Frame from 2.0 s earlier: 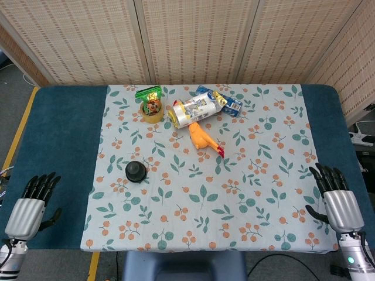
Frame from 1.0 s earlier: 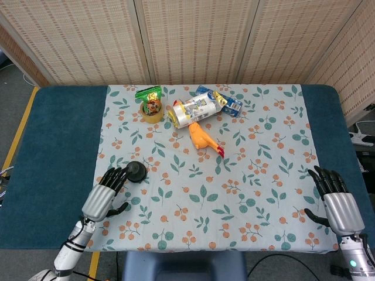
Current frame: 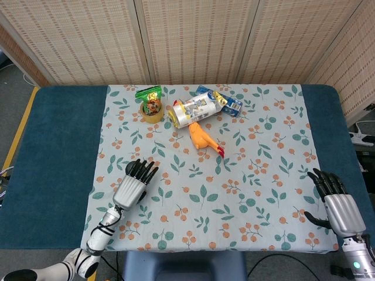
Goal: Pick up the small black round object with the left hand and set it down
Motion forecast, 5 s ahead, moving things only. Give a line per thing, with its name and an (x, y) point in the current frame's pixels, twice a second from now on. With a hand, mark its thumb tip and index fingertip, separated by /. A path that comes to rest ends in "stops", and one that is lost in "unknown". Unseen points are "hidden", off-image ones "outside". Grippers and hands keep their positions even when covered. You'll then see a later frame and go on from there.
black dice cup cover: (135, 171) (135, 171) (135, 171) (135, 171) (135, 170) (134, 168) (133, 165) (133, 164) (134, 165) (119, 156) (109, 148)
black round base with dice: (137, 172) (137, 172) (137, 172) (137, 172) (136, 171) (135, 168) (134, 166) (134, 164) (135, 166) (125, 157) (117, 149)
left robot hand: (145, 192)/(158, 167) (141, 192)/(152, 166) (138, 189)/(149, 164) (138, 185)/(147, 162) (136, 181)/(145, 159) (135, 179)/(144, 157) (134, 178)/(143, 157) (135, 176)/(142, 155) (135, 177)/(141, 155) (124, 169)/(121, 144) (115, 160)/(107, 135)
right robot hand: (305, 212)/(308, 173) (304, 212)/(307, 173) (304, 213)/(306, 173) (303, 213)/(305, 173) (303, 213)/(305, 174) (302, 214)/(303, 174) (301, 215)/(303, 175) (301, 215)/(302, 175) (301, 215)/(301, 175) stops

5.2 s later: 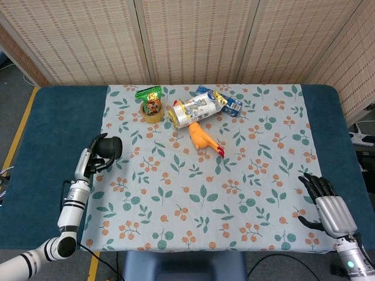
black dice cup cover: (110, 148) (109, 152) (126, 165) (132, 174) (132, 178) (133, 179) (133, 178) (132, 177) (132, 176) (133, 175) (127, 166)
black round base with dice: (117, 148) (111, 154) (126, 166) (133, 175) (132, 179) (134, 180) (134, 179) stops
left robot hand: (114, 158)/(107, 134) (111, 166)/(117, 143) (124, 177)/(136, 158) (130, 186)/(144, 166) (131, 192)/(144, 170) (131, 193)/(144, 166) (129, 189)/(142, 161) (129, 188)/(139, 166) (129, 187)/(138, 168) (129, 186)/(138, 167) (124, 177)/(131, 159)

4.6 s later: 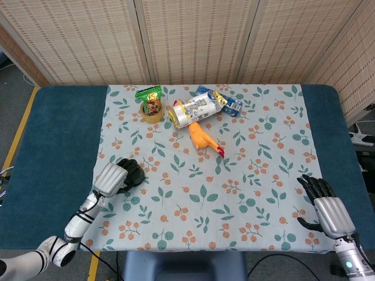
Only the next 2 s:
black dice cup cover: (134, 174) (125, 164) (104, 172) (106, 171) (107, 170)
left robot hand: (130, 186)/(139, 166) (123, 174)/(129, 157) (103, 183)/(109, 164) (91, 193)/(93, 168) (79, 203)/(78, 171)

